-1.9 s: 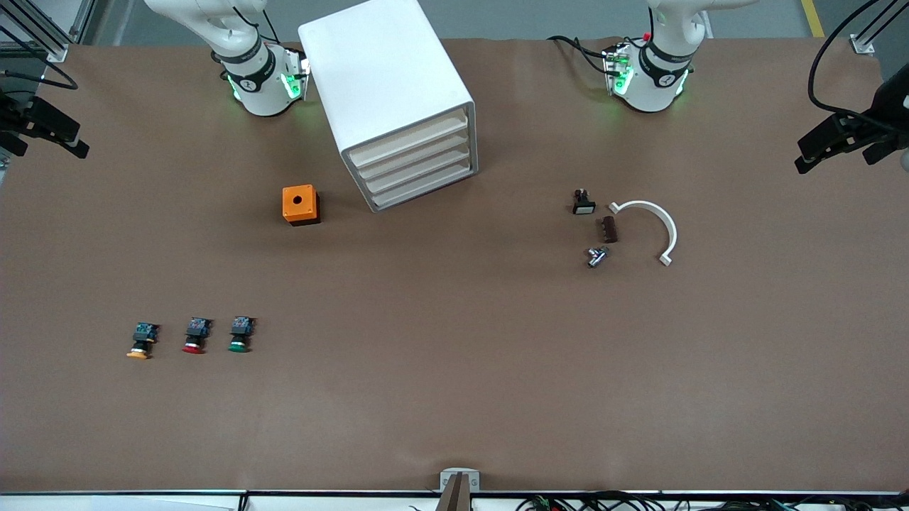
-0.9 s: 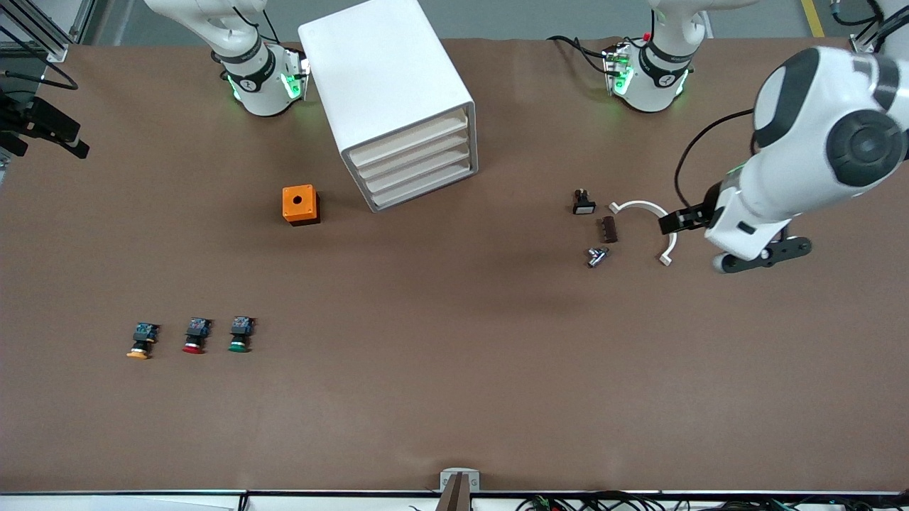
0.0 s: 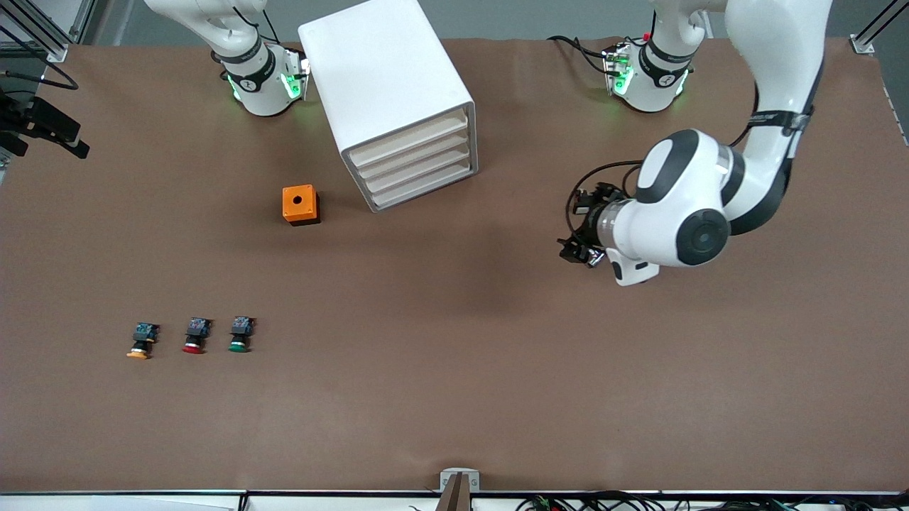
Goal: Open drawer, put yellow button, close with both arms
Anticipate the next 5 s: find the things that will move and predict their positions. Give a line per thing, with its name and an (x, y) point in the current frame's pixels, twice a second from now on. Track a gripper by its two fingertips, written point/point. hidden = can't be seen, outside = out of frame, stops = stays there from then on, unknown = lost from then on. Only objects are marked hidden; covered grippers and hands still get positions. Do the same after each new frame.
white top drawer: (389, 84) (389, 84) (389, 84) (389, 84) (389, 84) (393, 94) (409, 129) (425, 163) (428, 175) stops
yellow push button: (142, 341) (142, 341) (142, 341) (142, 341) (142, 341) (142, 341) (142, 341) (142, 341) (142, 341) (138, 342) (124, 303)
robot's left gripper: (560, 240)/(581, 201) (506, 218)/(509, 177) (457, 190)/(452, 160) (426, 169)/(420, 147) (417, 155)/(412, 136) (412, 144)/(410, 137) (418, 159)/(417, 155) (451, 212)/(449, 207) (455, 235)/(451, 221) (473, 258)/(466, 222) (527, 290)/(516, 251)
robot's right gripper: (27, 151)/(85, 153) (27, 151)/(85, 153) (21, 151)/(79, 153) (50, 205)/(103, 210) (57, 289)/(103, 295) (81, 321)/(123, 327) (113, 335)/(151, 340) (120, 337)/(158, 341) (135, 338)/(159, 340) (133, 339)/(150, 340) (117, 298)/(134, 302)

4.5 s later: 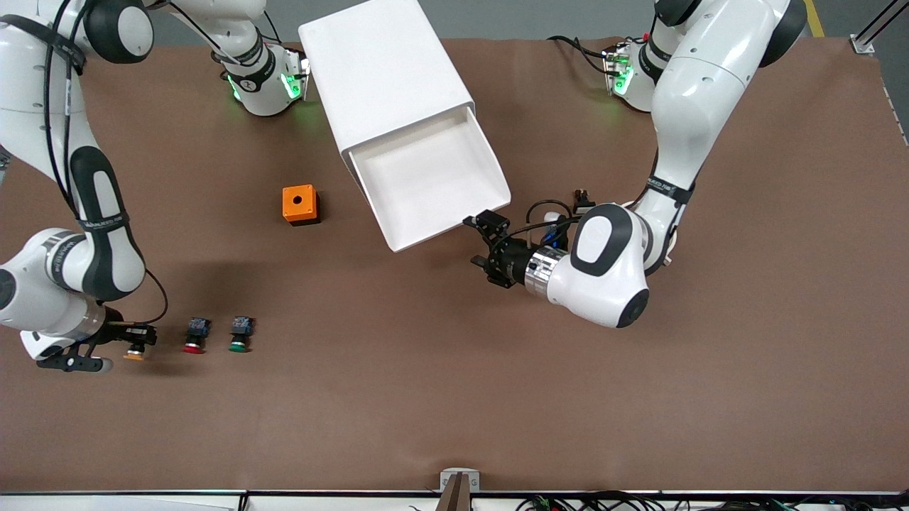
white top drawer: (428, 175) (428, 175) (428, 175) (428, 175) (428, 175) (428, 175) (428, 175) (428, 175) (427, 174) (420, 158) (402, 116)
yellow push button: (138, 342) (124, 303) (209, 238) (333, 188) (369, 193) (405, 198) (438, 203) (440, 206) (439, 205) (435, 202) hidden
robot's left gripper: (473, 258)/(466, 222) (527, 290)/(515, 251) (572, 305)/(566, 259) (579, 304)/(592, 261) (560, 292)/(591, 262) (529, 269)/(568, 249) (504, 252)/(544, 234) (489, 249)/(528, 230) (453, 255)/(489, 234) (429, 234)/(465, 214) (401, 201)/(437, 182)
robot's right gripper: (133, 339)/(151, 340) (117, 299)/(134, 302) (215, 225)/(232, 234) (341, 174)/(356, 186) (407, 170)/(420, 184) (436, 190)/(447, 204) (441, 190)/(452, 205) (435, 180)/(459, 211) (370, 200)/(412, 221) (227, 239)/(279, 248) (112, 235)/(166, 237)

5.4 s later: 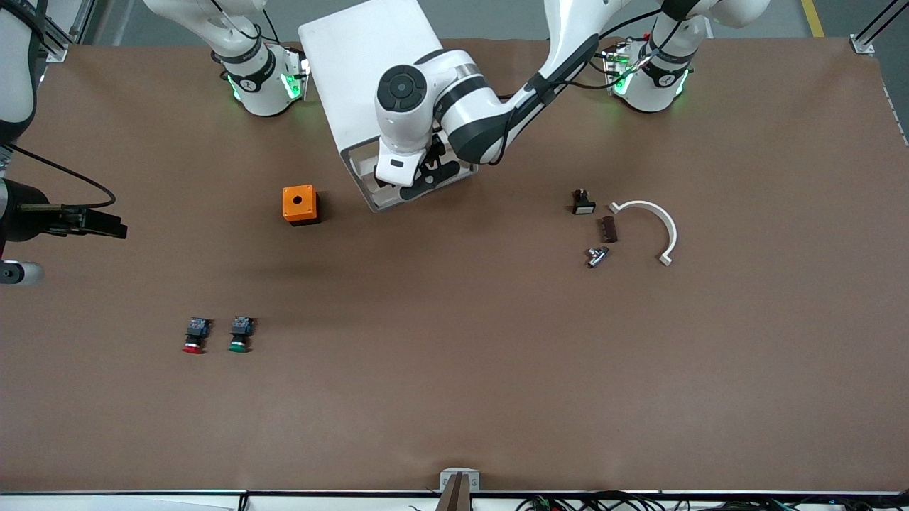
robot's left gripper: (392, 183)/(427, 164) (388, 174)/(423, 156) (392, 179)/(426, 159) (470, 252)/(502, 222) (576, 285)/(607, 248) (690, 272)/(731, 239) (759, 208)/(819, 190) (775, 164)/(833, 154) (764, 132)/(827, 124) (772, 140)/(835, 136) (773, 149)/(837, 144)
robot's right gripper: (69, 230)/(124, 232) (65, 232)/(120, 233) (39, 204)/(98, 205) (26, 176)/(86, 176) (29, 153)/(88, 154) (2, 146)/(61, 149) (4, 145)/(64, 147) (11, 150)/(71, 151) (1, 151)/(63, 150) stops

